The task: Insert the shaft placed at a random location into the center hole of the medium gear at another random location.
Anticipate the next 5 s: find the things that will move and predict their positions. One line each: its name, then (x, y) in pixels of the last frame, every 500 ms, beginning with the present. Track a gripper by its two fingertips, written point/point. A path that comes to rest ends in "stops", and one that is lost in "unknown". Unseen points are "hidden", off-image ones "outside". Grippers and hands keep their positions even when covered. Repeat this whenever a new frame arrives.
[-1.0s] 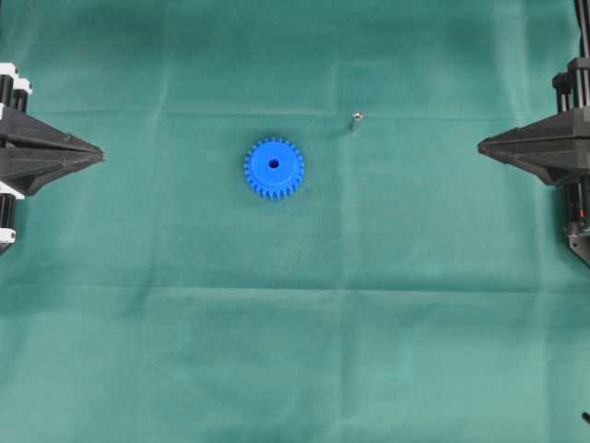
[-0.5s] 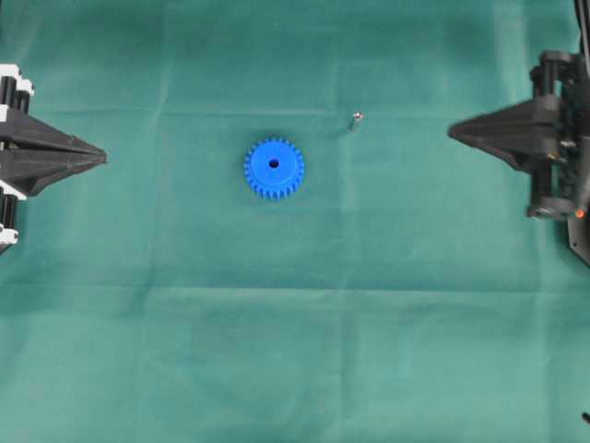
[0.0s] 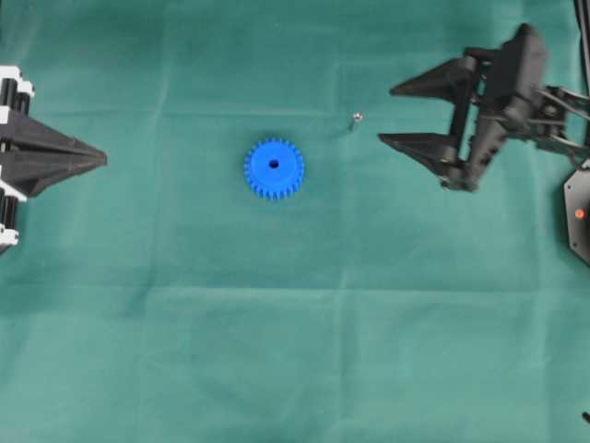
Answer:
small metal shaft: (356, 121) (356, 121) (356, 121) (355, 121) (353, 113) (346, 106) (314, 125) (283, 143) (270, 153) (267, 155) (265, 147)
robot's left gripper: (81, 139)/(80, 146) (85, 142)/(84, 148) (88, 144)/(87, 150) (90, 145)/(89, 152) (90, 146)/(89, 152) (91, 146)/(90, 153) stops
robot's right gripper: (370, 142)/(384, 84) (341, 136)/(357, 89) (343, 132)/(354, 101) (347, 120)/(350, 113) (345, 107)/(348, 99) (344, 98)/(347, 90) (302, 128)/(304, 119) (260, 148)/(262, 139) (261, 152)/(262, 143) (258, 154)/(259, 146) (255, 142)/(257, 133)

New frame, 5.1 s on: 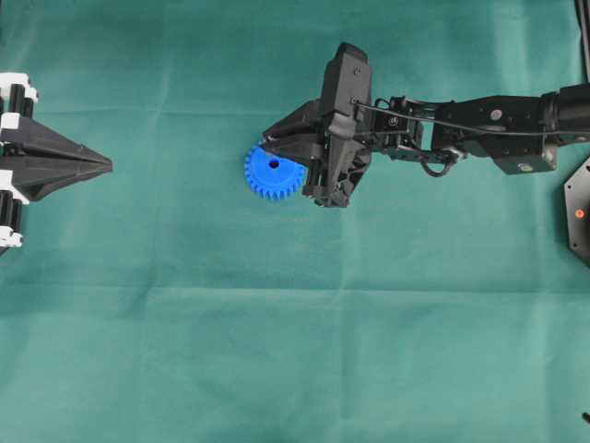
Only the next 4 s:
small metal shaft: (265, 145) (270, 154) (272, 158) stops
robot's right gripper: (257, 142)/(259, 134) (260, 151)/(262, 143) (261, 153)/(263, 145) (264, 159)/(265, 152) (263, 160)/(265, 152) (258, 185)/(268, 137) (254, 178)/(264, 128) (265, 158)/(274, 100) (291, 163)/(300, 106)

